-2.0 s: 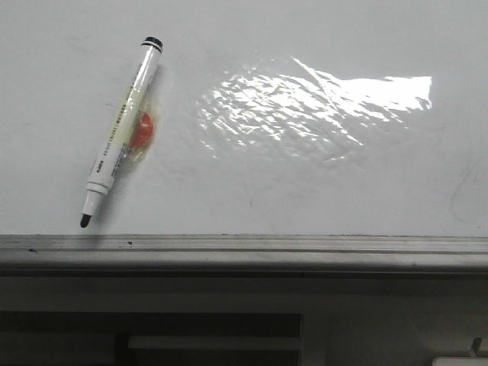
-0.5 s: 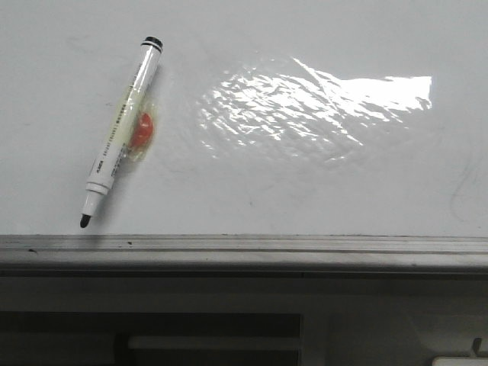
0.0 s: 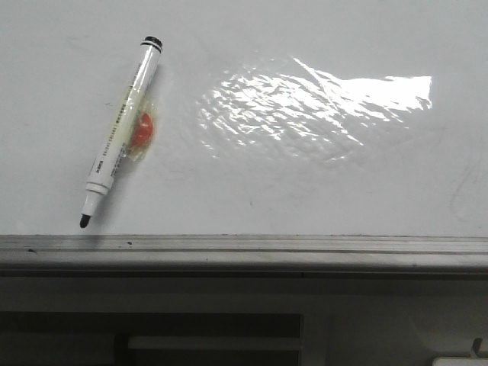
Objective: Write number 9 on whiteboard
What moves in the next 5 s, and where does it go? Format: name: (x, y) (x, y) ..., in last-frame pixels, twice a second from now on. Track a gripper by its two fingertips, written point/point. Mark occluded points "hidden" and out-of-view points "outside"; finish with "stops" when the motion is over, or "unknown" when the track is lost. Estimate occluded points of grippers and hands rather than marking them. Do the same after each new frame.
white marker with taped red magnet: (123, 130) (123, 130) (123, 130) (123, 130) (123, 130) (123, 130) (123, 130) (123, 130) (147, 109) (180, 90) (217, 74)
left gripper: outside outside outside outside outside (109, 169)/(88, 164) (117, 175)/(92, 168) (130, 186)/(98, 174) (141, 170)/(112, 156) (162, 158)/(135, 136) (190, 152)/(162, 118)

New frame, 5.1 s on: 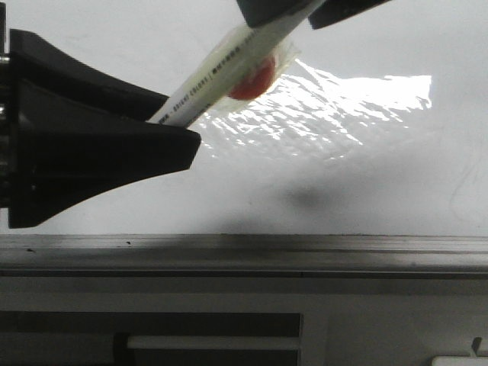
white marker with taped red magnet: (225, 71) (258, 42) (285, 17) (284, 12) (283, 7) (269, 25) (248, 58) (215, 83) (164, 96) (113, 108) (88, 140)
left gripper: (195, 150)/(168, 114) (157, 84)/(133, 64) (123, 29)/(101, 21) (103, 23)/(81, 14) (83, 16)/(61, 7) (93, 50)/(71, 29) (125, 111)/(101, 70) (138, 149)/(108, 96) (126, 154)/(83, 99) (113, 159)/(58, 101) (108, 183)/(68, 131)
right gripper: (247, 17)/(311, 19) outside outside outside outside outside outside (224, 30)/(281, 41) (189, 33)/(282, 56) (154, 36)/(283, 72) (139, 48)/(290, 90)

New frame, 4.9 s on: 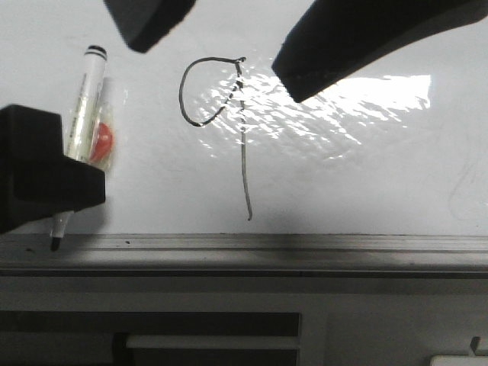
white marker with taped red magnet: (83, 143) (106, 126) (117, 126) stops
left gripper: (104, 187)/(60, 133) (127, 167)/(101, 122) (149, 159)/(110, 117) (53, 81)/(10, 116) outside outside outside outside outside outside outside
right gripper: (136, 41)/(286, 85) (150, 75)/(305, 111) (140, 65)/(300, 108) outside outside outside outside outside outside outside outside

